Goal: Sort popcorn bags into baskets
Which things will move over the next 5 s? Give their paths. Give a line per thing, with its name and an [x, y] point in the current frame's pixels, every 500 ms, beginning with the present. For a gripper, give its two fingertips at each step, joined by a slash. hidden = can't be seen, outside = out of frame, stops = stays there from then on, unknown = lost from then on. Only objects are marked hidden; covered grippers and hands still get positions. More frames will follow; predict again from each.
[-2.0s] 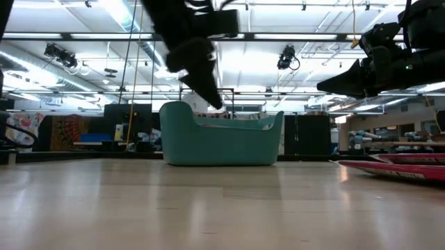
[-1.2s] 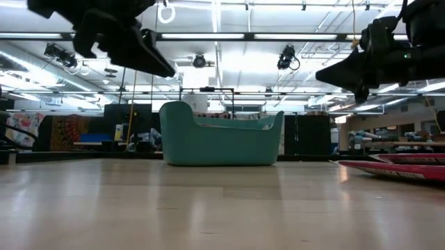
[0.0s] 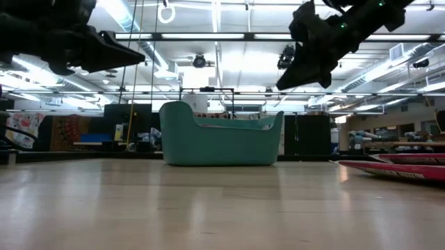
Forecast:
red popcorn bag: [402, 171] [402, 171] [402, 171] [402, 171] [401, 173] [376, 176] [315, 173] [291, 172] stops
red popcorn bag: [419, 159] [419, 159] [419, 159] [419, 159] [421, 158] [426, 156] [428, 159] stops
robot's right gripper: [277, 88]/[278, 89] [299, 117]/[302, 119] [351, 134]/[360, 136] [350, 126]/[361, 132] [395, 150]/[399, 147] [348, 179]/[352, 175] [252, 134]/[259, 135] [240, 100]/[246, 105] [250, 112]/[256, 117] [280, 134]/[286, 135] [338, 140]/[345, 135]

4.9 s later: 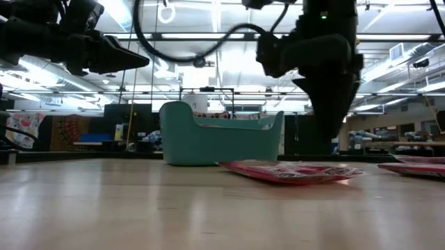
red popcorn bag: [428, 160] [428, 160] [428, 160] [428, 160] [428, 160] [428, 160] [428, 160] [428, 160] [429, 159] [409, 150] [316, 108]
robot's right gripper: [327, 140]/[334, 136] [352, 139]/[357, 133] [356, 127]/[362, 122] [350, 127]/[360, 121] [404, 129]/[413, 112] outside outside outside outside outside [309, 86]/[310, 86]

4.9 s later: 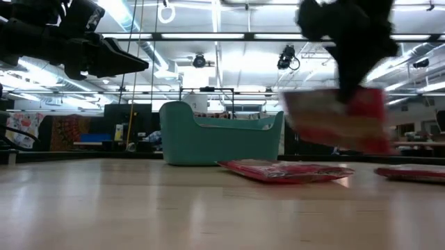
red popcorn bag: [337, 121] [233, 55] [226, 68] [219, 82] [216, 90] [225, 113] [232, 127] stops
robot's right gripper: [339, 101]/[340, 101] [240, 46]/[241, 46] [227, 55]/[228, 55] [225, 80]/[225, 80] [228, 88]/[228, 88] [228, 89]/[228, 88] [228, 86]/[229, 85] [229, 103]/[231, 104] [299, 116]/[303, 117] [390, 161]/[396, 156] [398, 160]/[404, 147]

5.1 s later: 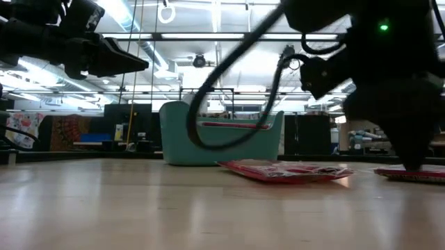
red popcorn bag: [420, 174] [420, 174] [419, 173] [408, 172] [408, 172] [408, 172] [408, 172] [410, 173] [412, 171] [403, 158] [400, 169]
robot's right gripper: [412, 168]/[416, 153] [430, 179]/[430, 164] [429, 167]/[428, 166] [337, 112]/[337, 111] [388, 126]/[391, 120] [426, 102]/[434, 98] [430, 157]/[444, 149] [431, 189]/outside outside [390, 118]/[390, 118] [347, 103]/[349, 102]

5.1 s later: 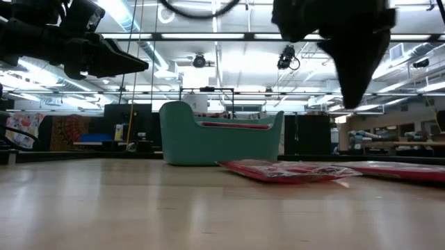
red popcorn bag: [286, 172] [286, 172] [286, 172] [286, 172] [286, 172] [286, 172] [286, 172] [286, 172] [284, 172] [280, 172] [273, 172]
red popcorn bag: [400, 172] [400, 172] [400, 172] [400, 172] [396, 169] [386, 164] [369, 154] [341, 137] [327, 135] [305, 134] [286, 133]
robot's left gripper: [148, 66]/[147, 68] [148, 66]/[147, 68] [148, 66]/[147, 68] [148, 67]/[146, 69] [148, 67]/[146, 69] [148, 67]/[146, 69] [148, 66]/[145, 67] [142, 56]/[134, 57] [164, 62]/[156, 63] [210, 83]/[200, 89] [240, 112]/[232, 122]
robot's right gripper: [351, 108]/[354, 106] [416, 152]/[432, 144] [437, 162]/[443, 145] [418, 173]/[425, 155] outside outside [392, 125]/[392, 125] [367, 106]/[367, 106] [358, 105]/[358, 105] [338, 105]/[338, 105] [320, 102]/[320, 102]

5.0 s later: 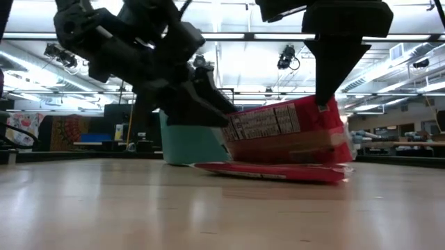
red popcorn bag: [286, 133] [276, 133] [264, 102] [245, 84] [237, 76] [234, 78] [234, 78] [233, 78] [232, 80] [231, 87] [235, 99]
robot's left gripper: [240, 112]/[232, 122] [232, 131]/[232, 132] [223, 102]/[223, 102] [213, 78]/[213, 78] [208, 71]/[208, 71] [205, 72]/[205, 72] [205, 72]/[205, 72] [205, 72]/[205, 72] [205, 73]/[204, 73] [208, 76]/[208, 76] [210, 98]/[211, 99]
robot's right gripper: [320, 102]/[320, 102] [309, 102]/[309, 101] [291, 41]/[296, 42] [282, 19]/[291, 22] [287, 21]/[296, 23] [285, 23]/[295, 24] [284, 24]/[294, 25] [284, 24]/[294, 25] [284, 24]/[294, 25] [281, 21]/[292, 23] [281, 32]/[292, 33]

